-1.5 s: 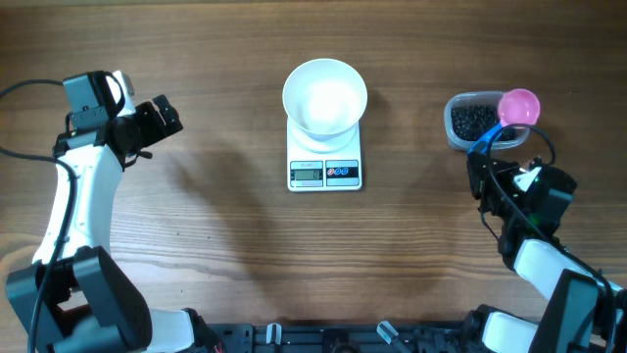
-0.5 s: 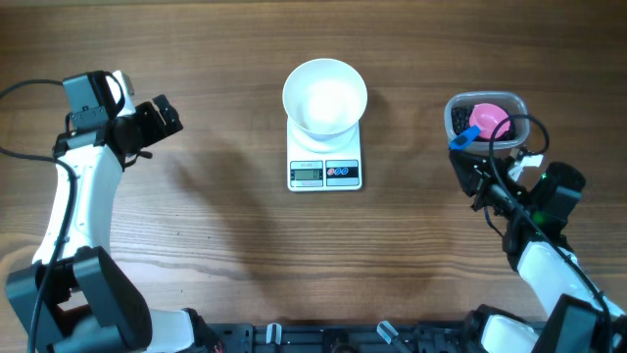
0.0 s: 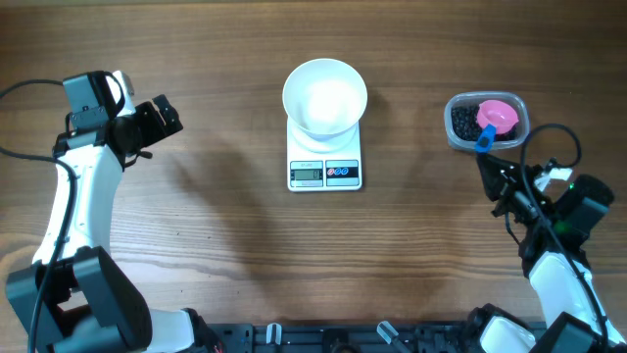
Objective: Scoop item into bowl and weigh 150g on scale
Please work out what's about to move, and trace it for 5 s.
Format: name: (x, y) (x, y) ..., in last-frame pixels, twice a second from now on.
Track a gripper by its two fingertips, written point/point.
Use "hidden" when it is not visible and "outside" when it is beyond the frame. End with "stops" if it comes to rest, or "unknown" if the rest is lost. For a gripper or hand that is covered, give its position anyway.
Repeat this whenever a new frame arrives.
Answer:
pink scoop with blue handle: (495, 123) (500, 125) (505, 127) (509, 128) (509, 128) (509, 128) (509, 124) (508, 122) (506, 124) (506, 119) (506, 113)
robot's right gripper: (480, 156)/(480, 156) (513, 160)/(513, 160) (544, 146)/(523, 177) (531, 173)/(517, 207) (521, 155)/(512, 186) (514, 146)/(499, 178) (520, 130)/(506, 158) (528, 123)/(512, 148) (518, 126)/(501, 153) (515, 137)/(512, 143) (516, 141)/(515, 142)

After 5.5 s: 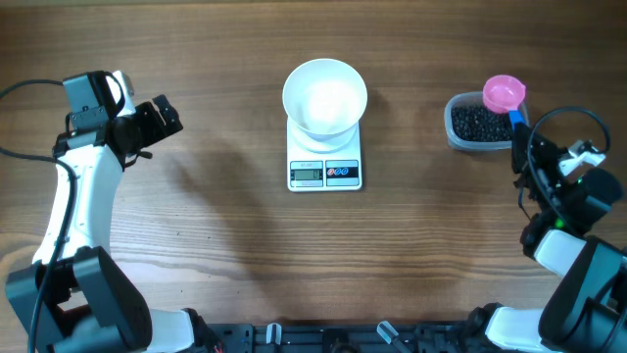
pink scoop with blue handle: (506, 100) (533, 53) (535, 92) (526, 98) (517, 104) (515, 105) (512, 107) (507, 111) (505, 114) (499, 115) (498, 116)
robot's right gripper: (516, 125)/(516, 126) (555, 75)/(555, 76) (559, 111)/(559, 112) (543, 96)/(544, 96) (526, 112)/(528, 112) (526, 89)/(528, 89) (511, 105)/(513, 105) (502, 115)/(509, 114) (506, 116)/(507, 116) (490, 117)/(491, 117) (492, 118)/(492, 118)

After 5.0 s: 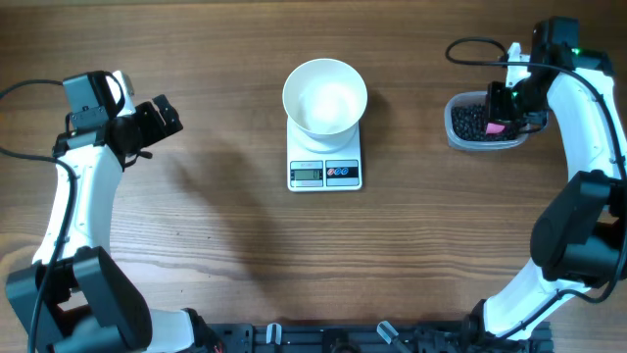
pink scoop with blue handle: (498, 116) (493, 116) (489, 117) (490, 119) (491, 121) (492, 121) (497, 120) (506, 114) (501, 96) (468, 71) (406, 57)
robot's right gripper: (492, 118)/(492, 118) (488, 122)/(489, 122) (481, 126)/(481, 126) (479, 125)/(479, 125) (485, 127)/(485, 128) (497, 128)/(497, 128) (510, 129)/(510, 130) (521, 127)/(521, 128) (526, 111)/(526, 111) (481, 88)/(480, 88) (422, 71)/(422, 71)

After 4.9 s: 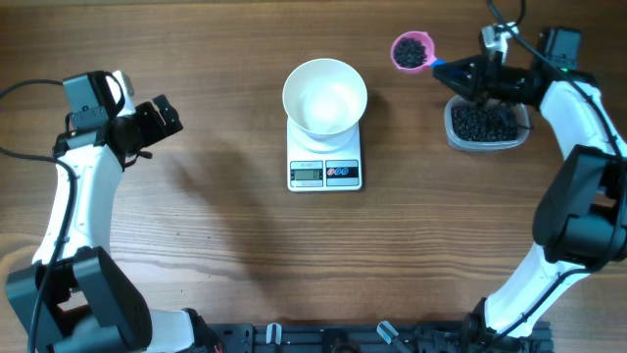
pink scoop with blue handle: (417, 55) (361, 65) (353, 63) (346, 61) (344, 64) stops
robot's left gripper: (131, 132)/(174, 113) (131, 132)/(174, 113) (131, 132)/(174, 113) (131, 132)/(173, 113) (131, 132)/(174, 113) (131, 132)/(174, 113) (131, 132)/(174, 113) (131, 132)/(174, 113) (130, 131)/(173, 111) (129, 127)/(172, 107) (204, 145)/(241, 139)
robot's right gripper: (433, 71)/(433, 72) (378, 79)/(378, 80) (356, 87)/(356, 87) (363, 76)/(364, 76) (352, 86)/(353, 86) stops

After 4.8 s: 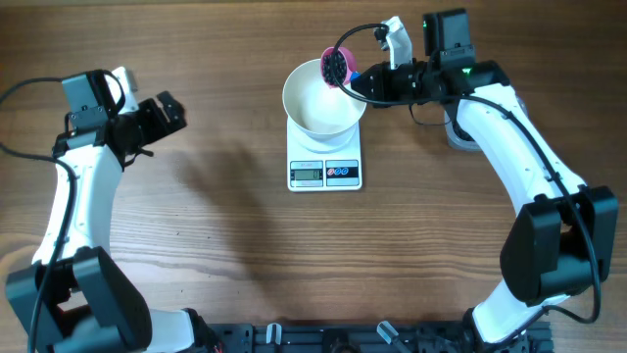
pink scoop with blue handle: (342, 69) (342, 69) (342, 69) (343, 67) (344, 65) (344, 65) (345, 64) (345, 63) (345, 66) (346, 60) (346, 54)
robot's left gripper: (144, 127)/(185, 108) (269, 173)/(307, 194) (283, 167)/(322, 196) (286, 171)/(325, 195) (279, 171)/(319, 192) (273, 148)/(309, 182) (261, 147)/(296, 179) stops
robot's right gripper: (354, 84)/(354, 84) (354, 85)/(354, 85) (354, 85)/(354, 85) (354, 83)/(354, 82) (356, 82)/(356, 81) (356, 82)/(356, 81) (356, 80)/(356, 80) (356, 79)/(356, 79) (357, 84)/(357, 84) (356, 76)/(356, 76) (357, 70)/(357, 70)

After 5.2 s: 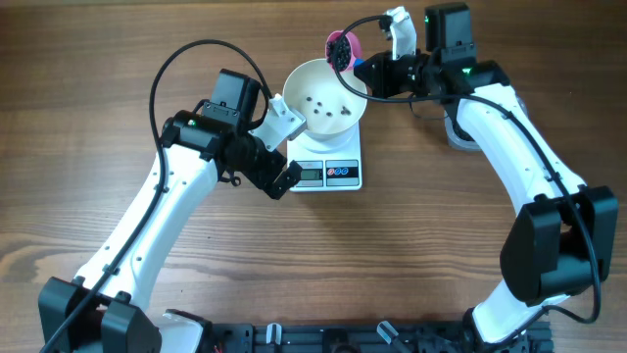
pink scoop with blue handle: (347, 53) (348, 52) (350, 55) (351, 55) (351, 59) (350, 64) (354, 57) (342, 60) (332, 54) (397, 47) (447, 44)
robot's right gripper: (357, 71)/(357, 71) (360, 69)/(361, 69) (361, 73)/(362, 73) (363, 72)/(364, 72) (363, 74)/(364, 74) (363, 82)/(364, 82) (368, 73)/(369, 73) (360, 76)/(360, 75) (352, 73)/(352, 73) (364, 64)/(365, 64) (478, 95)/(479, 95)

